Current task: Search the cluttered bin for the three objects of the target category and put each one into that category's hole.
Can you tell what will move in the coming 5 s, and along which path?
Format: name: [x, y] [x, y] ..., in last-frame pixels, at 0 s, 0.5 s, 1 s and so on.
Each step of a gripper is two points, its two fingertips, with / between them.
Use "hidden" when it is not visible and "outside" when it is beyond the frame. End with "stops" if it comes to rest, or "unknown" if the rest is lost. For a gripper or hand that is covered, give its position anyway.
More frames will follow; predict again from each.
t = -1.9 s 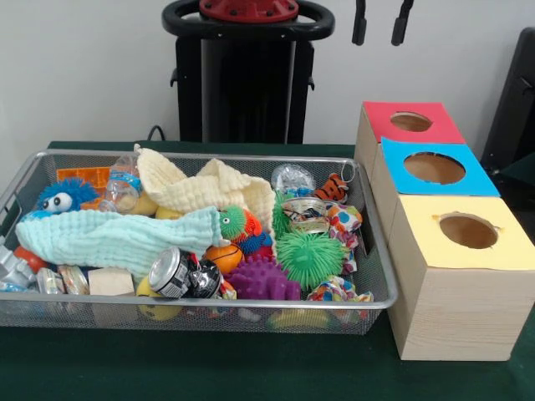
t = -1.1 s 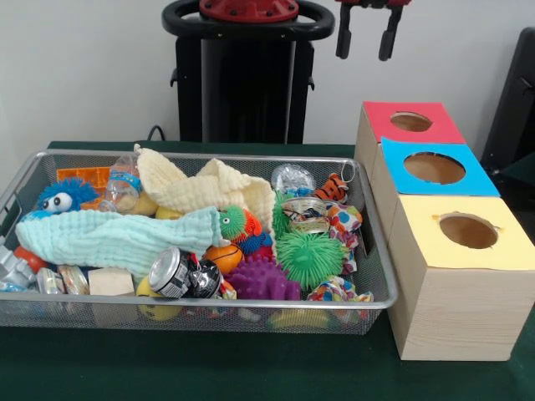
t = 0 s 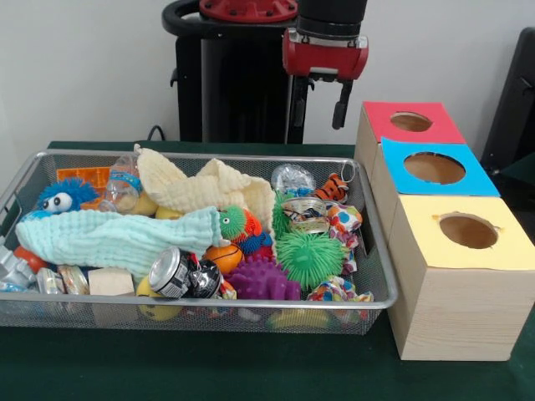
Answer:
gripper: [329, 124]/[299, 123] [327, 123]/[298, 122] [326, 121]/[298, 119] [331, 122]/[304, 121] [329, 129]/[303, 128] [325, 136]/[301, 136] [321, 144]/[297, 143] [318, 147]/[295, 147] [317, 151]/[294, 151] [317, 155]/[296, 156] [319, 155]/[298, 156]

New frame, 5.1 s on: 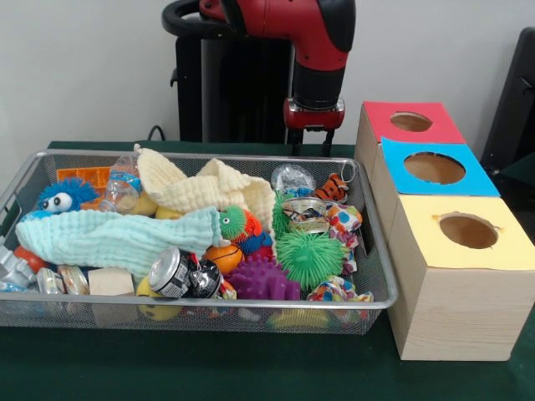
gripper: [319, 155]/[298, 156] [319, 155]/[298, 156] [317, 156]/[296, 157] [312, 157]/[290, 158] [311, 159]/[288, 159] [310, 159]/[287, 159] [307, 161]/[283, 161] [306, 162]/[282, 162] [306, 165]/[282, 165] [306, 180]/[282, 181] [314, 184]/[290, 185]

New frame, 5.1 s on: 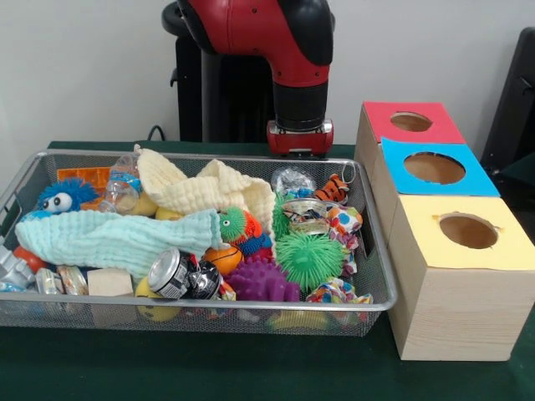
gripper: [314, 184]/[290, 185] [316, 181]/[292, 182] [326, 159]/[301, 160] [331, 127]/[305, 127] [329, 113]/[301, 113] [309, 124]/[279, 124] [302, 141]/[272, 140] [302, 152]/[273, 151] [297, 166]/[268, 166] [298, 179]/[270, 178] [307, 187]/[279, 187]

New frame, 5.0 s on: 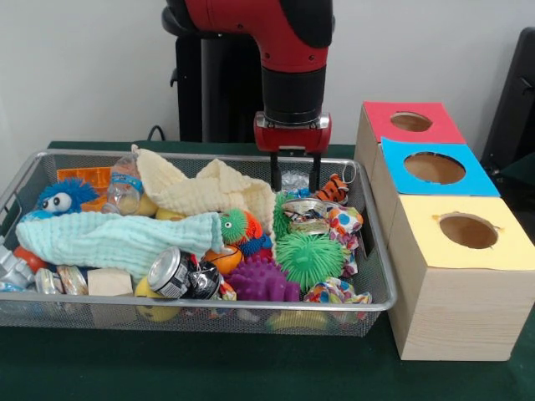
gripper: [307, 189]/[279, 189] [316, 197]/[289, 198] [317, 197]/[290, 198] [317, 197]/[290, 198] [317, 197]/[290, 199] [318, 189]/[292, 190] [326, 184]/[299, 186] [328, 183]/[301, 185] [324, 183]/[298, 184] [323, 176]/[297, 178] [313, 155]/[287, 156]

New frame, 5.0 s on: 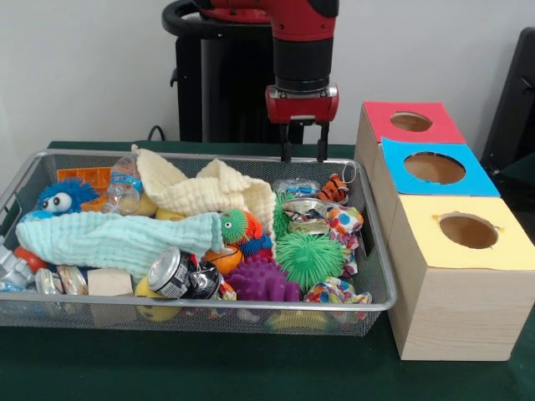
gripper: [315, 157]/[288, 158] [304, 149]/[278, 151] [304, 149]/[278, 151] [305, 150]/[279, 152] [307, 151]/[281, 153] [311, 151]/[285, 153] [321, 155]/[296, 158] [327, 165]/[302, 169] [328, 173]/[302, 177] [329, 174]/[304, 177] [336, 175]/[311, 175]

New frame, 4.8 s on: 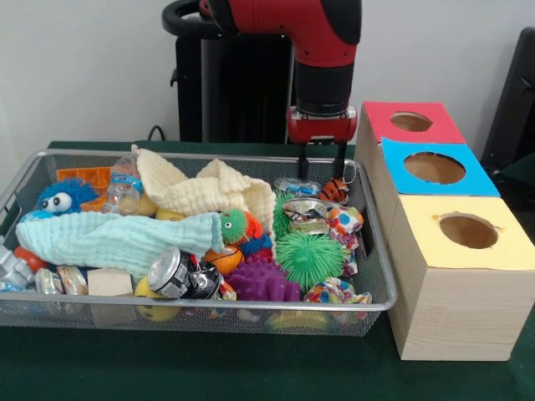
crushed clear plastic bottle: [298, 190] [296, 190] [295, 190] [294, 190] [293, 190] [293, 190] [293, 191] [291, 189] stops
orange striped tiger toy: [333, 193] [332, 191] [331, 191] [329, 190] [325, 190] [326, 191] [326, 193] [322, 196] [320, 192] [321, 191] [327, 192]
gripper: [332, 175]/[307, 176] [337, 175]/[312, 174] [332, 175]/[306, 173] [323, 172]/[298, 169] [317, 172]/[292, 168] [317, 173]/[292, 169] [319, 178]/[294, 174] [315, 184]/[291, 179] [295, 184]/[295, 184] [294, 184]/[294, 184] [303, 182]/[303, 182]

